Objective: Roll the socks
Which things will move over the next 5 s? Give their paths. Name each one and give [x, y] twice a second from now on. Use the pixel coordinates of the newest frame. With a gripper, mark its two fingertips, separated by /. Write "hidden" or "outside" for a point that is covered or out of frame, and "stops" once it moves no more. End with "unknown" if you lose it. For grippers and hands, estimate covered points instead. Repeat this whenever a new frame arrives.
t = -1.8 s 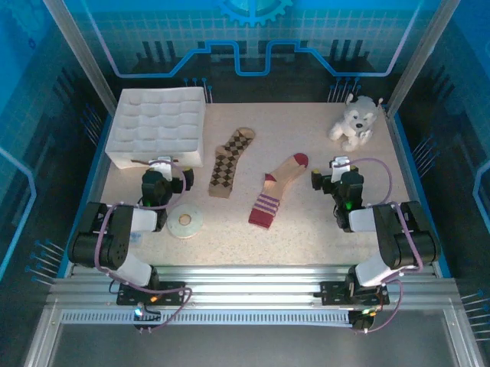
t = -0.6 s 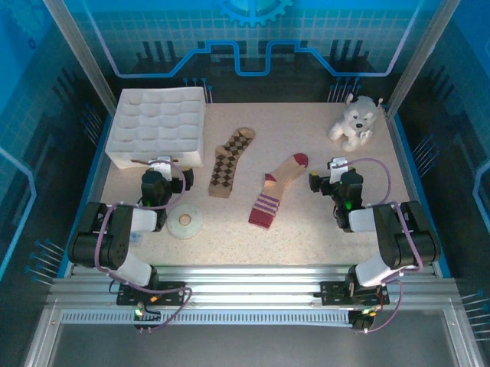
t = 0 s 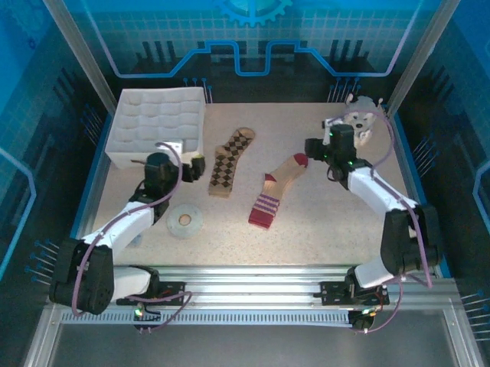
beige sock with red toe and striped cuff: [277, 189] [272, 183] [268, 179] [266, 180] [266, 180] [266, 180] [265, 178] [265, 181] stops
robot's left gripper: [179, 154]/[200, 156] [248, 197]/[258, 206] [247, 204]/[255, 212] [255, 214]/[256, 225] [263, 210]/[264, 221] [265, 215]/[265, 218] [261, 212]/[261, 212] [259, 216]/[259, 216] stops
robot's right gripper: [311, 143]/[330, 142] [292, 177]/[298, 177] [273, 164]/[281, 163] [282, 175]/[295, 164] [288, 198]/[298, 182] [286, 210]/[293, 193] [277, 219]/[282, 202] [269, 215]/[273, 199] [267, 213]/[275, 200] [265, 221]/[271, 211] [266, 218]/[268, 216]

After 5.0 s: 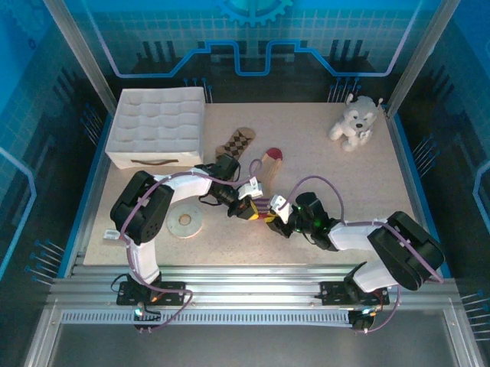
robot's left gripper: [256, 216]/[256, 216] [251, 217]/[252, 221] [249, 206]/[251, 212] [250, 207]/[254, 215] [254, 212]/[257, 219] [256, 214]/[256, 214] [253, 212]/[253, 212] [247, 209]/[251, 212] [249, 200]/[252, 208] [256, 208]/[256, 216] [262, 205]/[261, 214]
robot's right gripper: [266, 219]/[268, 215] [263, 212]/[263, 212] [265, 217]/[265, 217] [265, 215]/[265, 215] [267, 215]/[267, 215] [266, 215]/[268, 215] [266, 214]/[267, 213] [269, 208]/[271, 208] stops

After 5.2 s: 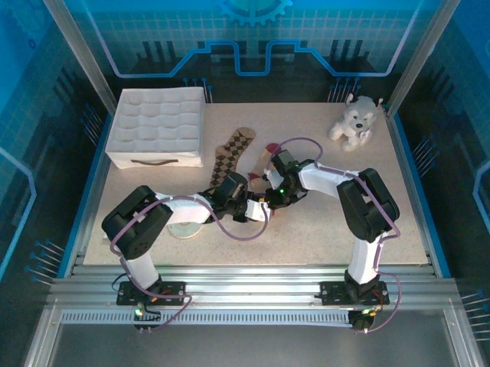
beige sock with red toe and striped cuff: [263, 179] [263, 179] [263, 179] [263, 179] [264, 179] [264, 180] [264, 181] [262, 187] [260, 193] [258, 196] [256, 194]
robot's left gripper: [262, 204]/[261, 212] [256, 203]/[255, 212] [254, 202]/[253, 212] [252, 203]/[251, 212] [255, 204]/[254, 213] [255, 206]/[254, 211] [254, 211]/[254, 211] [255, 223]/[255, 223] [256, 230]/[256, 230] stops
robot's right gripper: [269, 208]/[271, 208] [267, 208]/[269, 208] [267, 208]/[269, 208] [267, 208]/[269, 208] [267, 208]/[269, 208] [268, 209]/[270, 208] [270, 209]/[274, 209] [275, 207]/[279, 205] [275, 226]/[279, 218] [271, 226]/[275, 216] [267, 232]/[270, 222]

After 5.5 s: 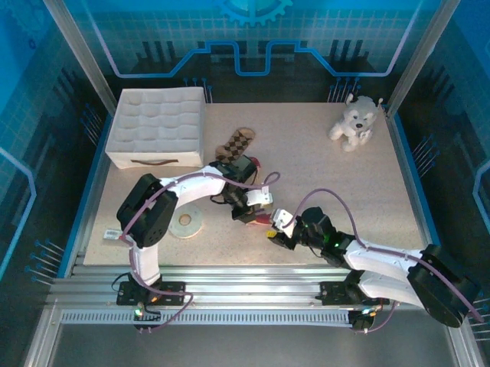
robot's left gripper: [253, 220]/[253, 220] [237, 229]/[237, 229] [232, 217]/[232, 218] [232, 217]/[232, 217] [232, 217]/[232, 217] [231, 205]/[232, 211] [223, 190]/[228, 197] [226, 196]/[233, 200] [230, 210]/[237, 213] [236, 211]/[241, 213] [241, 208]/[244, 209]
robot's right gripper: [268, 230]/[272, 221] [267, 193]/[274, 186] [253, 223]/[257, 213] [243, 226]/[246, 215] [242, 223]/[244, 217] [242, 223]/[242, 223] [243, 220]/[243, 220] [246, 220]/[246, 219] [248, 219]/[248, 218] [250, 217]/[253, 215] [253, 205]/[260, 201]

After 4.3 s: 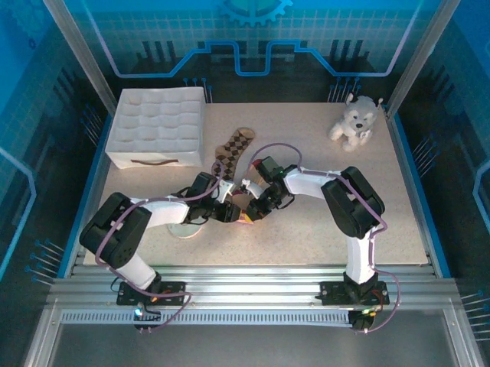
beige sock with red toe and striped cuff: [247, 192] [252, 188] [260, 184] [266, 183] [266, 183] [265, 183] [265, 183] [265, 183] [262, 187] [260, 192] [259, 193]
robot's left gripper: [233, 212]/[240, 214] [239, 210]/[242, 211] [250, 206]/[253, 207] [256, 204]/[259, 205] [252, 197]/[257, 202] [257, 203]/[257, 212] [261, 202]/[259, 212] [259, 204]/[258, 206] [256, 214]/[256, 214] [252, 216]/[252, 217] [250, 216]/[250, 216]
robot's right gripper: [249, 219]/[249, 218] [253, 209]/[259, 205] [259, 203]/[267, 200] [268, 205]/[270, 205] [269, 204]/[270, 204] [269, 204]/[270, 204] [269, 204]/[270, 204] [270, 204]/[270, 204] [272, 203]/[279, 200] [275, 217]/[282, 207] [261, 222]/[267, 209]

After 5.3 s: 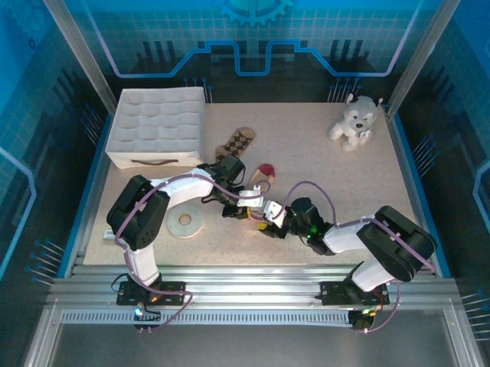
beige sock with red toe and striped cuff: [258, 193] [257, 195] [257, 195] [255, 198] [251, 204] [251, 206] [252, 206] [254, 206] [257, 202] [261, 199] [262, 199]
robot's left gripper: [249, 215]/[249, 216] [246, 215]/[246, 216] [246, 213]/[246, 214] [245, 205]/[245, 211] [239, 186]/[241, 192] [251, 195]/[253, 196] [256, 193]/[259, 193] [259, 187]/[263, 188] [240, 182]/[246, 184] [245, 203]/[249, 208] [245, 207]/[248, 212]
robot's right gripper: [259, 223]/[264, 209] [258, 223]/[264, 211] [258, 221]/[259, 218] [255, 218]/[255, 218] [253, 227]/[253, 227] [251, 229]/[251, 229] [249, 230]/[249, 230] [248, 226]/[248, 226] [254, 222]/[254, 222] [260, 221]/[260, 221] [262, 221]/[262, 221]

